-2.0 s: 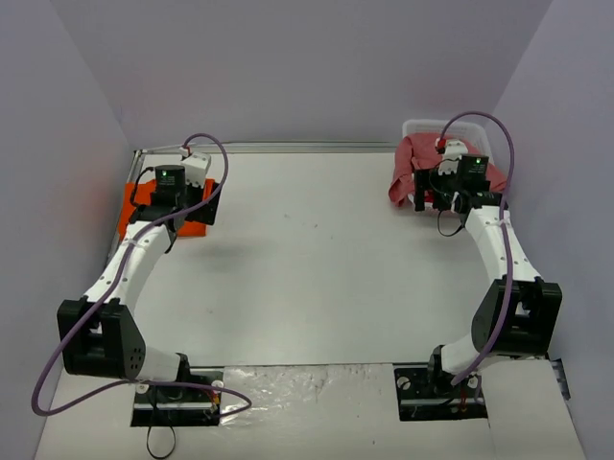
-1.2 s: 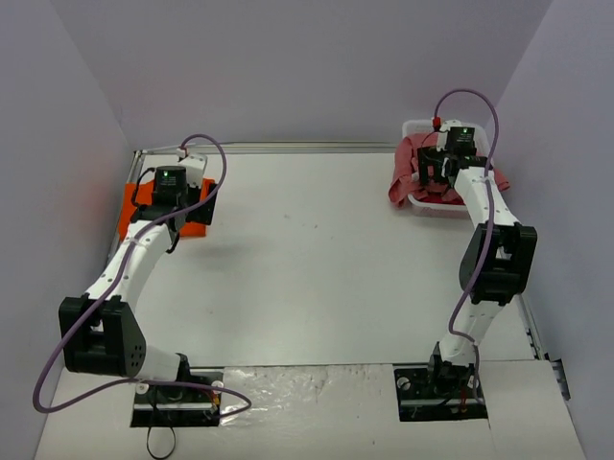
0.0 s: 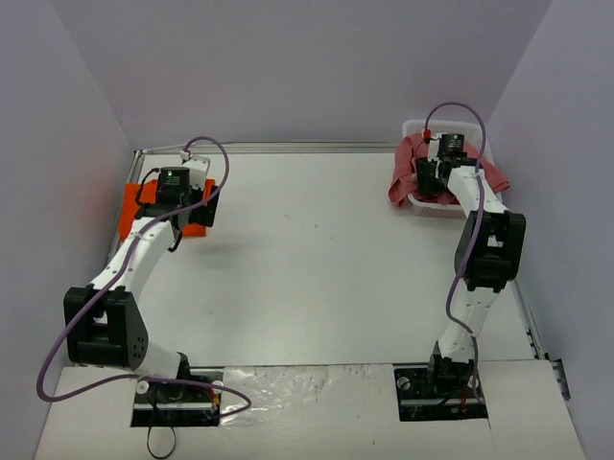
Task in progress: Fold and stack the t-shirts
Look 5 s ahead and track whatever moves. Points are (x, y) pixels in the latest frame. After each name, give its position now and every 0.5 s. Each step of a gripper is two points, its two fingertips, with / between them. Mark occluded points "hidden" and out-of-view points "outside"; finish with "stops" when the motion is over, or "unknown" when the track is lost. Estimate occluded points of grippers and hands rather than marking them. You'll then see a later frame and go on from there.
dusty pink t-shirt: (438, 171) (438, 170) (431, 168) (406, 180) (366, 206) (326, 233) (317, 241) stops
robot's right gripper: (424, 193)/(439, 191) (432, 190)/(432, 190) (440, 149)/(440, 149) (402, 136)/(402, 136) (356, 120)/(356, 120) (329, 175)/(329, 175) (326, 246)/(337, 232) (337, 210)/(356, 190) (354, 215)/(373, 196) (349, 231)/(363, 216) (343, 243)/(350, 233)

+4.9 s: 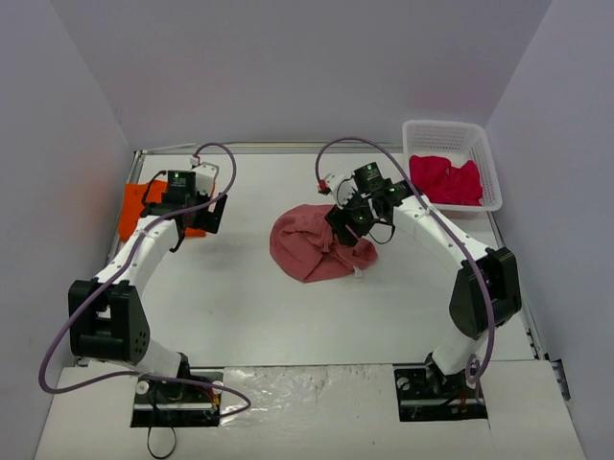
dusty pink t-shirt: (319, 242) (319, 242) (323, 237) (342, 238) (346, 239) (346, 239) (346, 239) (343, 238) (322, 228) (304, 232) (309, 253)
robot's left gripper: (182, 215)/(212, 225) (182, 215)/(212, 225) (182, 215)/(212, 225) (193, 213)/(223, 224) (258, 209)/(279, 226) (285, 215)/(298, 224) (300, 227)/(302, 229) (296, 225)/(296, 226) (257, 194)/(257, 195) (237, 221)/(237, 221) (243, 266)/(243, 266)
robot's right gripper: (342, 242)/(352, 229) (346, 242)/(346, 242) (358, 218)/(358, 218) (393, 223)/(393, 223) (394, 229)/(394, 229) (392, 229)/(392, 229) (391, 232)/(391, 232) (390, 232)/(390, 232) (393, 210)/(393, 210) (395, 215)/(395, 215) (401, 247)/(401, 247)

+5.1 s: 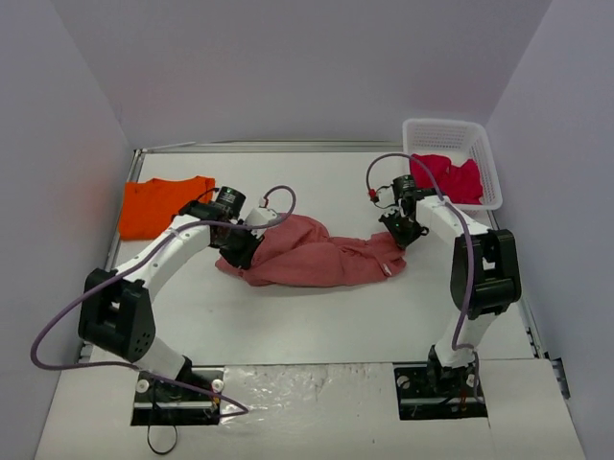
robot's left gripper: (246, 271)/(246, 271) (249, 274)/(259, 290) (247, 239)/(261, 262) (224, 232)/(244, 248) (224, 236)/(244, 252) (225, 235)/(245, 250) (225, 238)/(245, 253) (225, 242)/(245, 256) stops
robot's right gripper: (401, 250)/(401, 250) (394, 260)/(407, 251) (380, 223)/(394, 212) (365, 247)/(372, 242) (360, 257)/(366, 252) (360, 253)/(361, 252) (361, 243)/(361, 243) (360, 240)/(364, 236) (358, 239)/(364, 234) (358, 242)/(363, 238) (358, 242)/(361, 240)

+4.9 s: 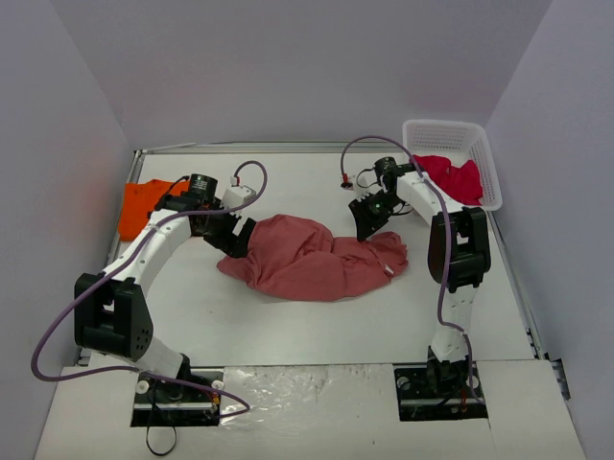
robot's left gripper: (224, 243)/(244, 257) (224, 243)/(244, 257) (223, 244)/(243, 258) (217, 242)/(238, 254) (229, 227)/(247, 235) (243, 220)/(257, 225) (249, 224)/(260, 228) (256, 227)/(260, 229) (259, 228)/(263, 229) (265, 231)/(265, 231) (255, 230)/(255, 230)
robot's right gripper: (359, 241)/(361, 239) (360, 245)/(361, 244) (360, 239)/(360, 239) (371, 211)/(371, 211) (380, 226)/(380, 226) (380, 228)/(380, 228) stops

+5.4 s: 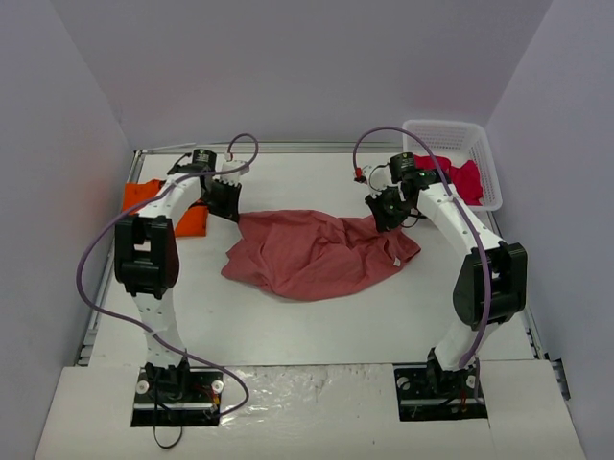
dusty pink t-shirt: (316, 253) (317, 255) (318, 256) (318, 256) (317, 256) (317, 256) (314, 241) (303, 199) (315, 222) (323, 242) (323, 245)
robot's left gripper: (239, 223)/(239, 223) (248, 243)/(248, 243) (239, 238)/(250, 245) (242, 234)/(253, 243) (243, 230)/(253, 239) (252, 225)/(252, 225) (244, 213)/(244, 213) (187, 150)/(187, 150) (184, 210)/(184, 210) (194, 243)/(194, 243) (200, 242)/(200, 242)
robot's right gripper: (379, 231)/(379, 231) (379, 231)/(379, 231) (378, 232)/(378, 232) (378, 233)/(378, 233) (377, 235)/(377, 235) (378, 236)/(378, 236) (386, 211)/(386, 211) (409, 150)/(409, 150) (418, 203)/(418, 203) (404, 249)/(418, 238) (389, 261)/(396, 255)

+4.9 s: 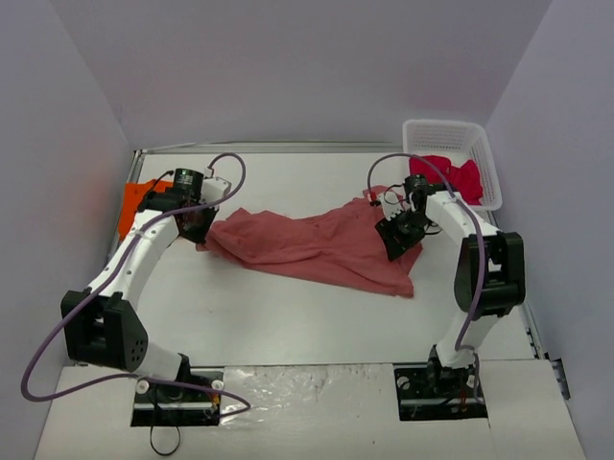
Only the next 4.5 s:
dusty pink t-shirt: (323, 245) (323, 245) (323, 243) (323, 228) (309, 201) (307, 207) (311, 221) (307, 203) (306, 177) (311, 203)
robot's left gripper: (199, 242)/(199, 242) (199, 241)/(199, 241) (199, 241)/(199, 241) (190, 205)/(190, 205) (183, 167)/(183, 167) (151, 203)/(151, 203) (173, 152)/(173, 152) (199, 141)/(199, 141) (180, 170)/(180, 170) (151, 176)/(151, 176)
robot's right gripper: (391, 260)/(399, 254) (383, 255)/(390, 250) (386, 253)/(386, 253) (403, 186)/(403, 186) (410, 155)/(410, 155) (460, 154)/(460, 154) (428, 133)/(428, 133) (412, 114)/(412, 114) (425, 134)/(425, 134) (455, 135)/(455, 135)

